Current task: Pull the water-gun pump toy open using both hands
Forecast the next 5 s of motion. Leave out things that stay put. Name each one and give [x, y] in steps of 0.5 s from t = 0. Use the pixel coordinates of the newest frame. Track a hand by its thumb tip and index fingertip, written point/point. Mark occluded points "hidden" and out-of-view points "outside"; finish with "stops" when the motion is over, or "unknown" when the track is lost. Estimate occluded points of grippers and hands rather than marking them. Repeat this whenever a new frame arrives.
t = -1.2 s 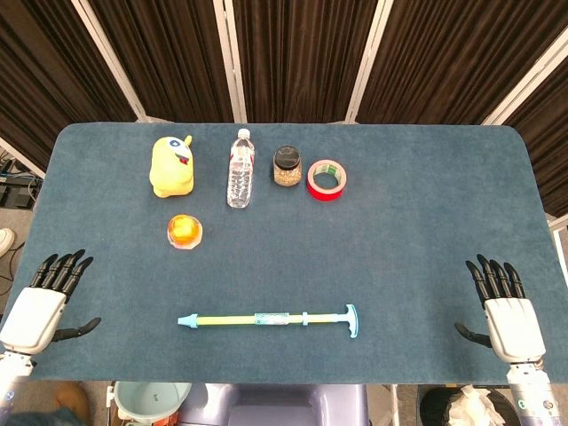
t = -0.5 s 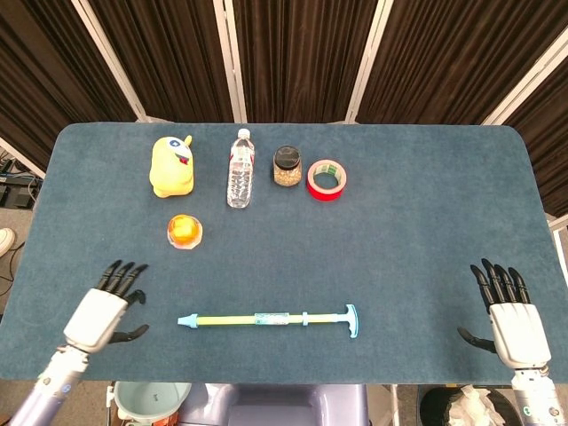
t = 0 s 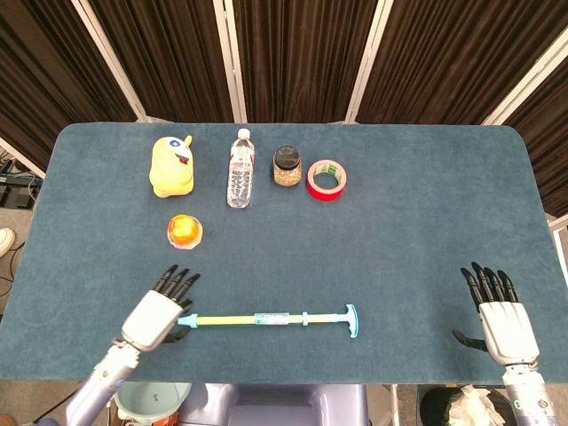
blue and yellow-green water-gun pump toy: [269, 319] [269, 318] [272, 311] [279, 310] [288, 315] [291, 315] [294, 319] [299, 326] [308, 321] [308, 316] [311, 314]
left robot hand: [189, 328]/[191, 304] [209, 326]/[212, 303] [217, 323]/[218, 303] [225, 325]/[225, 307] [232, 329]/[233, 311] [235, 330]/[236, 310] [237, 333]/[237, 313] [237, 337]/[236, 318] [227, 337]/[226, 318] [210, 339]/[207, 322] [202, 349]/[198, 333]
right robot hand: [453, 331]/[461, 268] [453, 325]/[464, 262] [450, 326]/[460, 263] [421, 332]/[425, 279] [377, 337]/[376, 297] [348, 333]/[348, 300] [346, 331]/[346, 302] [362, 328]/[363, 300] [383, 318]/[387, 289] [404, 303]/[411, 274] [419, 290]/[427, 263]

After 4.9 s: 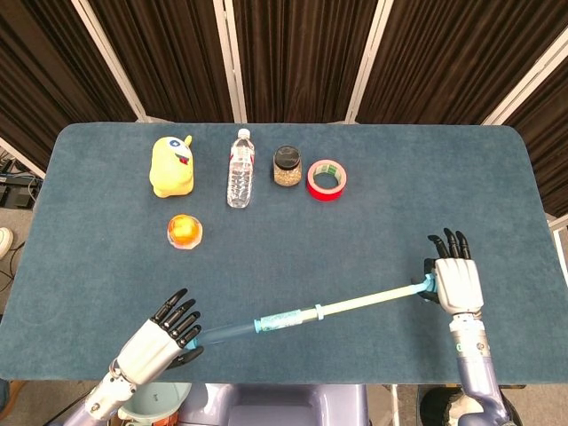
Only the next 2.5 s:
blue and yellow-green water-gun pump toy: [311, 314] [311, 313] [311, 311] [316, 297] [324, 268] [318, 276]
left robot hand: [203, 348]/[199, 331] [198, 355]/[194, 338] [194, 361]/[190, 345] [187, 360]/[183, 350] [175, 348]/[172, 349] [168, 338]/[162, 329]
right robot hand: [418, 292]/[426, 264] [424, 284]/[433, 256] [428, 275]/[438, 248] [435, 268]/[446, 241] [438, 270]/[447, 240] [428, 289]/[434, 242]

